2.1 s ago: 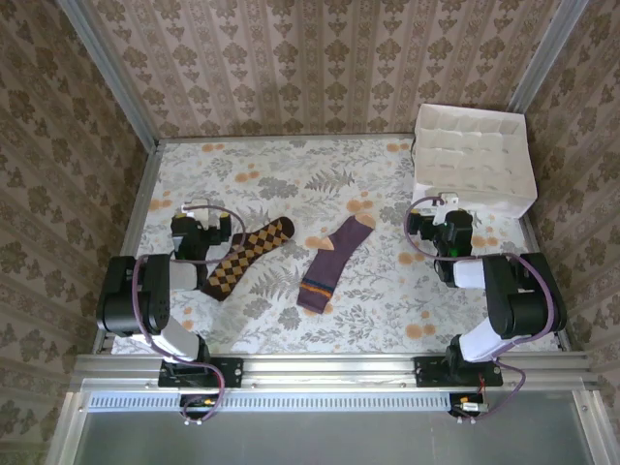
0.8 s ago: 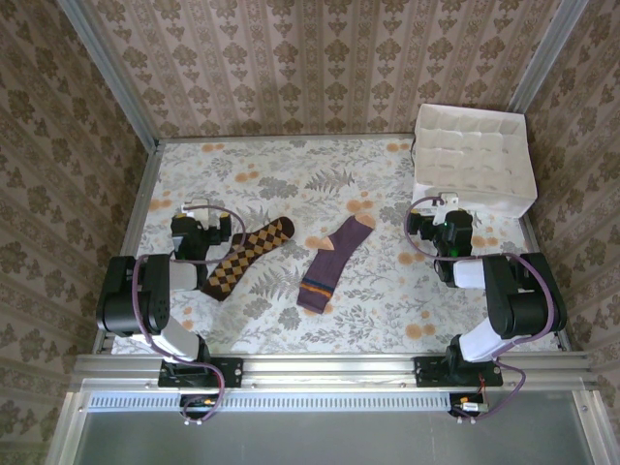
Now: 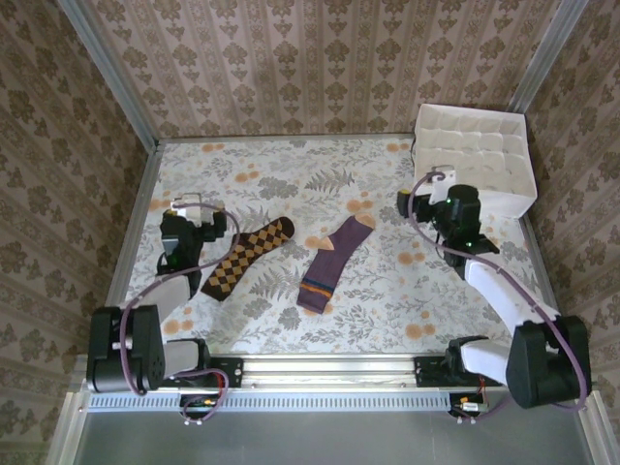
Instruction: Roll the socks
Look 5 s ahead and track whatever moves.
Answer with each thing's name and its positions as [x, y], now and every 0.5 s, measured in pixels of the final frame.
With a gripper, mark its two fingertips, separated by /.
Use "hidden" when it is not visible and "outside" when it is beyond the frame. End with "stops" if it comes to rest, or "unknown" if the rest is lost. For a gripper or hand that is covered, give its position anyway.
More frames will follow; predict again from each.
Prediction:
purple sock with striped cuff: [335, 262] [335, 262] [335, 262] [335, 262] [336, 258] [341, 250] stops
robot's left gripper: [181, 209]/[216, 209] [232, 224]/[261, 231] [237, 249]/[262, 254] [232, 251]/[256, 255] [232, 251]/[252, 254] [266, 260]/[279, 270] [307, 264]/[314, 282] [312, 266]/[317, 287] [318, 281]/[320, 291] [319, 284]/[319, 285] [314, 276]/[314, 277]
robot's right gripper: [403, 192]/[435, 187] [334, 283]/[351, 265] [324, 323]/[334, 304] [320, 313]/[328, 295] [316, 301]/[317, 298] [329, 292]/[329, 292] [332, 295]/[333, 295] [334, 293]/[334, 293] [334, 293]/[334, 293] [331, 292]/[338, 288] [332, 277]/[342, 273]

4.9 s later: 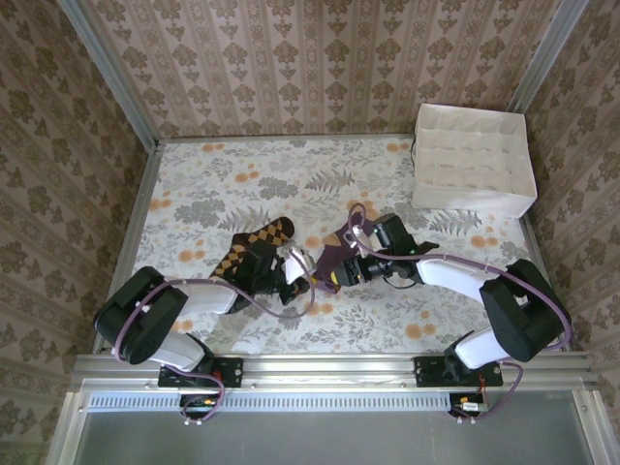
robot's left gripper: [314, 281]/[314, 281] [314, 276]/[314, 276] [317, 276]/[317, 276] [317, 277]/[317, 277] [309, 264]/[313, 274] [318, 269]/[318, 274] [322, 278]/[320, 286] [324, 275]/[320, 288] [332, 286]/[332, 286] [330, 289]/[330, 289] [327, 290]/[327, 290]
robot's right gripper: [332, 278]/[342, 274] [328, 275]/[339, 272] [325, 278]/[335, 275] [329, 280]/[334, 279] [337, 279]/[338, 279] [338, 279]/[340, 279] [339, 279]/[341, 279] [338, 280]/[341, 279] [346, 280]/[356, 279] [360, 280]/[369, 275] [345, 293]/[353, 280]

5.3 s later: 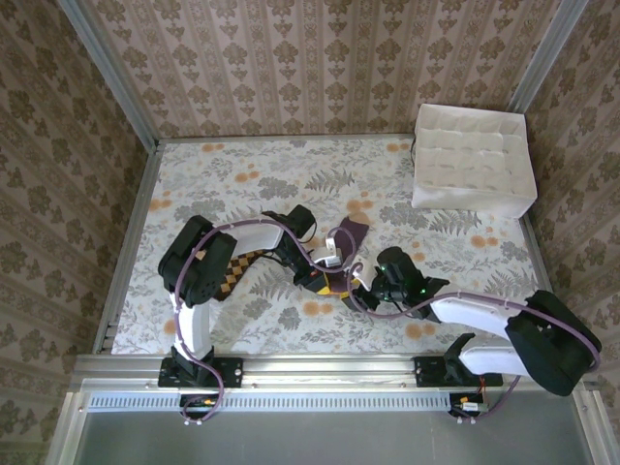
robot's left gripper: [327, 292]/[327, 292] [324, 290]/[324, 290] [322, 289]/[322, 290] [312, 273]/[313, 282] [317, 260]/[320, 273] [324, 272]/[325, 282] [322, 279]/[323, 287] [321, 275]/[321, 275] [322, 275]/[322, 275] [323, 274]/[323, 274] [318, 280]/[318, 280]
robot's right gripper: [341, 296]/[348, 281] [333, 299]/[338, 287] [334, 296]/[334, 295] [339, 284]/[340, 284] [338, 283]/[339, 283] [339, 283]/[339, 283] [340, 282]/[340, 282] [345, 277]/[353, 277] [341, 272]/[353, 270] [332, 272]/[342, 269] [335, 281]/[336, 281]

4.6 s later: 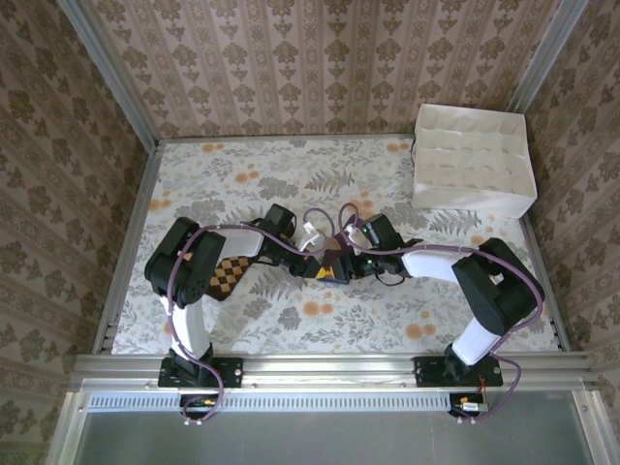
purple sock with striped cuff: [344, 249] [343, 254] [343, 256] [344, 256] [345, 257] [348, 257] [352, 256] [352, 255] [350, 256] [348, 260] [347, 263]
robot's left gripper: [322, 274]/[322, 274] [319, 283]/[319, 284] [312, 280]/[315, 285] [318, 286]/[317, 297] [324, 280]/[322, 289] [328, 280]/[325, 289] [333, 286]/[333, 286] stops
robot's right gripper: [332, 273]/[341, 270] [336, 284]/[337, 283] [335, 287]/[336, 287] [336, 287]/[337, 287] [336, 287]/[337, 287] [338, 287]/[339, 287] [349, 284]/[358, 287] [364, 272]/[372, 271] [351, 290]/[360, 279] [339, 301]/[346, 285] [336, 301]/[344, 285]

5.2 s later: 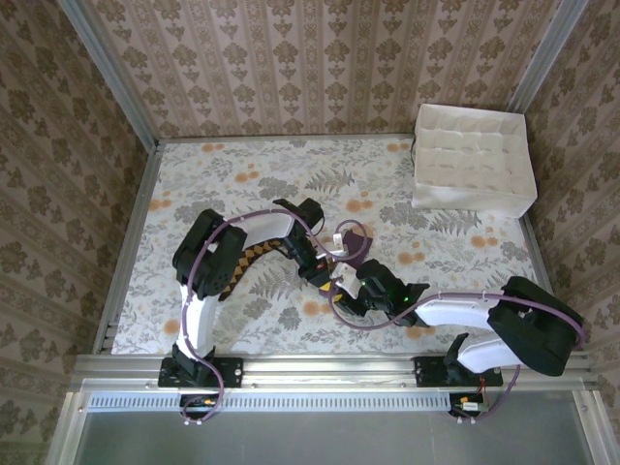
purple sock with striped cuff: [346, 264] [344, 264] [341, 269] [341, 272] [343, 272] [345, 271] [348, 273] [354, 275] [352, 272] [339, 265] [335, 267]
robot's left gripper: [329, 288]/[329, 288] [328, 290]/[328, 290] [310, 273]/[312, 279] [310, 269]/[310, 283] [321, 275]/[318, 289] [317, 282]/[315, 295] [322, 285]/[319, 296] [331, 291]/[331, 292] [334, 291]/[334, 291] [321, 301]/[321, 302] [318, 299]/[318, 299]
robot's right gripper: [336, 298]/[343, 286] [338, 292]/[339, 291] [325, 295]/[326, 294] [327, 292]/[327, 292] [330, 291]/[330, 291] [330, 291]/[330, 291] [332, 290]/[332, 290] [339, 285]/[348, 286] [367, 276]/[375, 277] [336, 258]/[340, 258] [348, 251]/[357, 251]

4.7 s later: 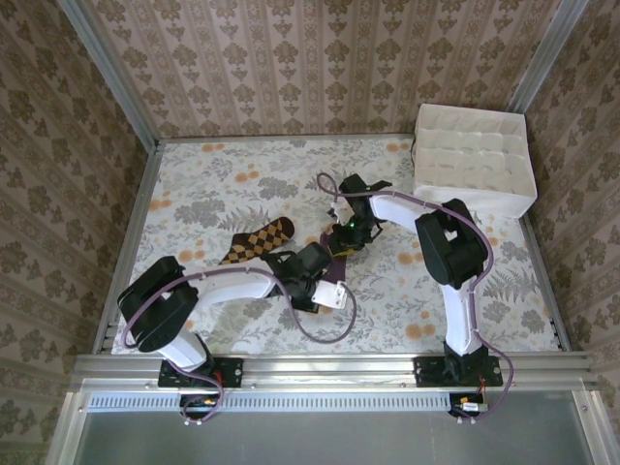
robot's left gripper: [321, 300]/[321, 300] [317, 300]/[317, 300] [317, 299]/[317, 299] [317, 298]/[317, 298] [317, 296]/[317, 296] [315, 296]/[315, 296] [315, 292]/[315, 295] [317, 282]/[317, 289] [308, 276]/[307, 293] [322, 270]/[320, 289] [323, 285]/[323, 285]
robot's right gripper: [334, 254]/[341, 253] [353, 261]/[362, 260] [350, 294]/[358, 286] [336, 301]/[345, 288] [329, 302]/[337, 289] [323, 293]/[327, 287] [331, 290]/[331, 290] [339, 284]/[340, 284] stops

